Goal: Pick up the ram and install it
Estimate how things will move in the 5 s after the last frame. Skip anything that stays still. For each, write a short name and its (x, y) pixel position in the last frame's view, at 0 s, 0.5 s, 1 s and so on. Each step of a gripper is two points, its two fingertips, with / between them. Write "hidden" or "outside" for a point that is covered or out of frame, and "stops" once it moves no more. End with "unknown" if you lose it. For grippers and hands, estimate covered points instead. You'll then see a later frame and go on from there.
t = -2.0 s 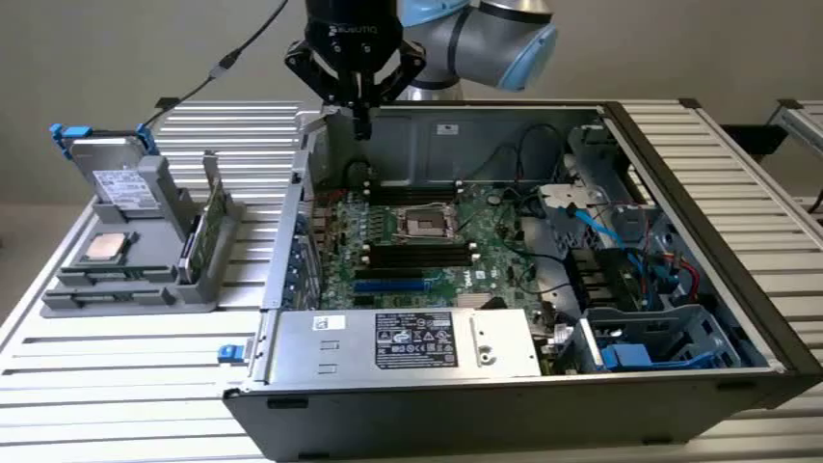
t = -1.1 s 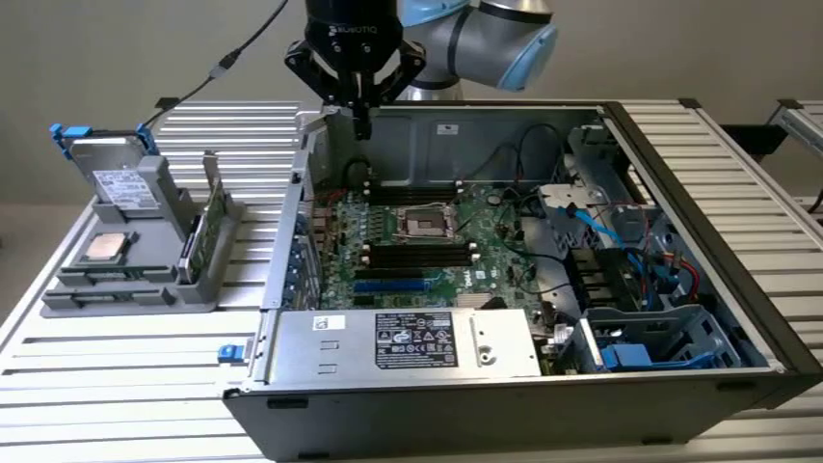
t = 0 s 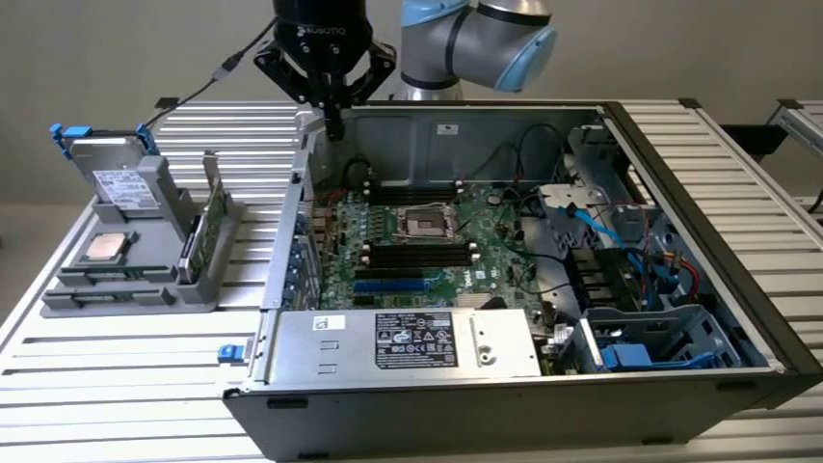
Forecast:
gripper: (334, 132)/(333, 132) (308, 134)/(308, 134) (284, 137)/(284, 137) (264, 141)/(264, 141) (243, 145)/(243, 145) (222, 148)/(222, 148) (202, 152)/(202, 152) (182, 155)/(181, 155) (162, 159)/(161, 159) (142, 164)/(142, 164) (122, 172)/(122, 172)

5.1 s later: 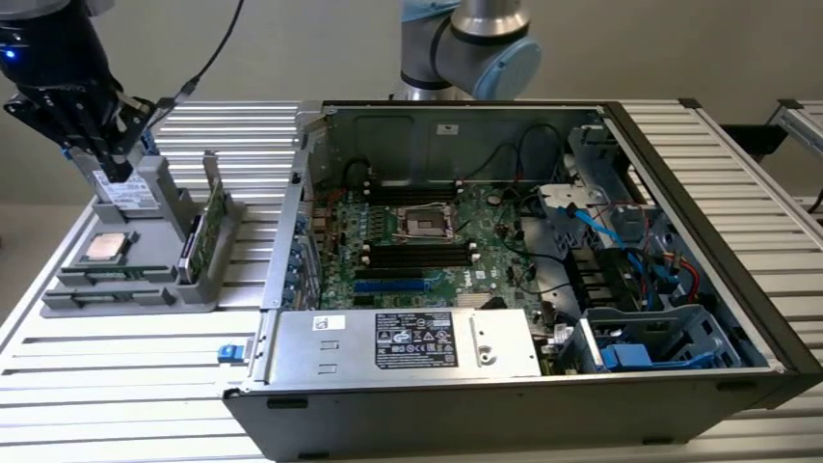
gripper: (118, 174)/(118, 174) (102, 184)/(101, 184) (89, 194)/(89, 194) (87, 201)/(87, 201) (87, 204)/(87, 204) (87, 204)/(86, 204) (87, 204)/(86, 204) (87, 204)/(87, 204) (88, 208)/(88, 208) (89, 212)/(89, 212) (90, 217)/(90, 217)

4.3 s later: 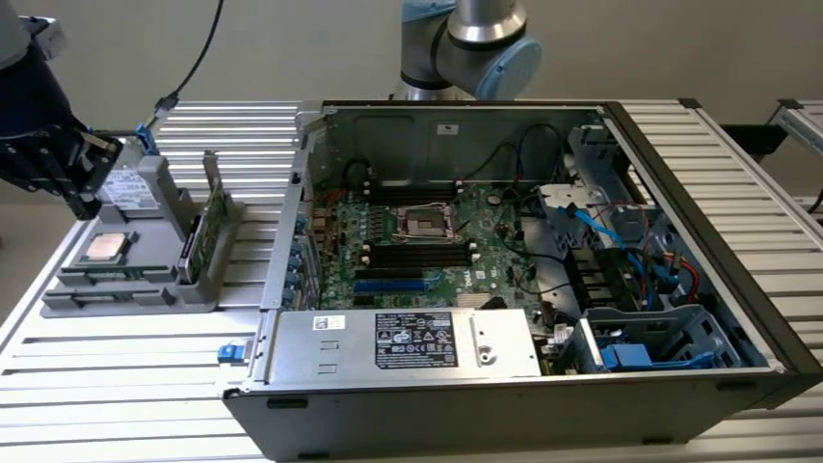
gripper: (88, 210)/(88, 210) (90, 215)/(89, 215) (91, 219)/(91, 219) (93, 224)/(92, 224) (94, 229)/(94, 229) (96, 233)/(96, 233) (98, 238)/(98, 238) (100, 241)/(100, 241) stops

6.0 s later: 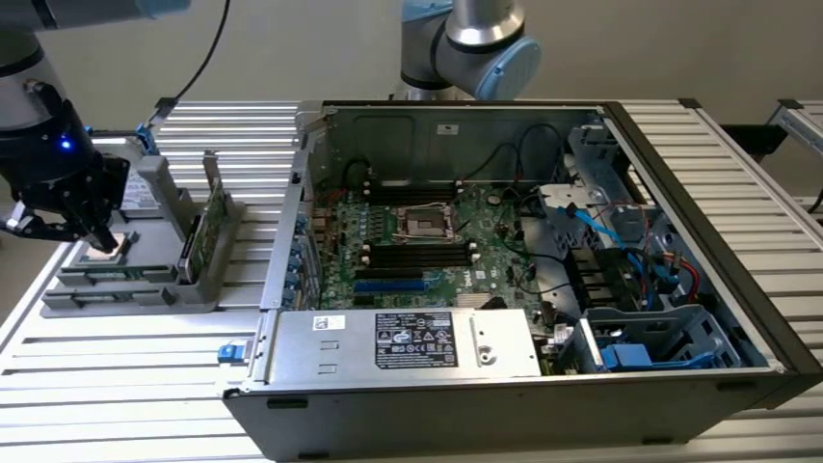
gripper: (103, 245)/(103, 245) (104, 244)/(104, 244) (104, 245)/(104, 245) (103, 246)/(103, 246) (103, 247)/(103, 247) (102, 247)/(102, 247) (105, 243)/(99, 252) (103, 243)/(95, 257) (99, 249)/(91, 262) (101, 255)/(93, 269) (103, 262)/(96, 276)

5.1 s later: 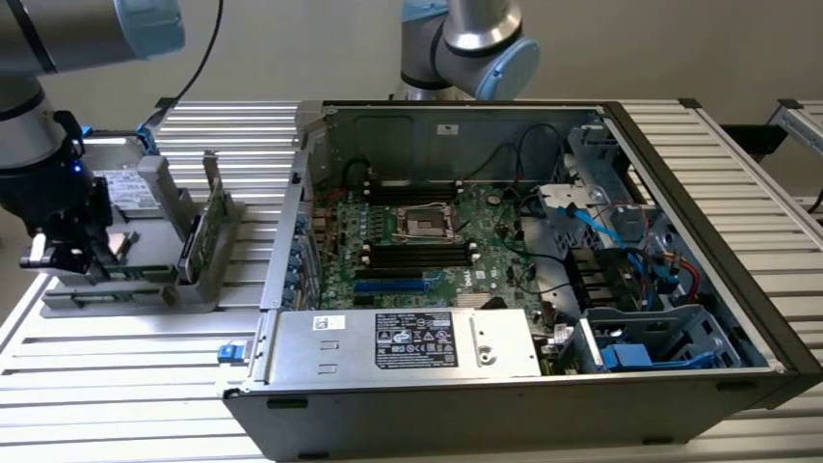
gripper: (104, 264)/(96, 278) (106, 270)/(99, 284) (108, 277)/(102, 291) (110, 281)/(104, 295) (112, 284)/(106, 298) (114, 288)/(108, 302) stops

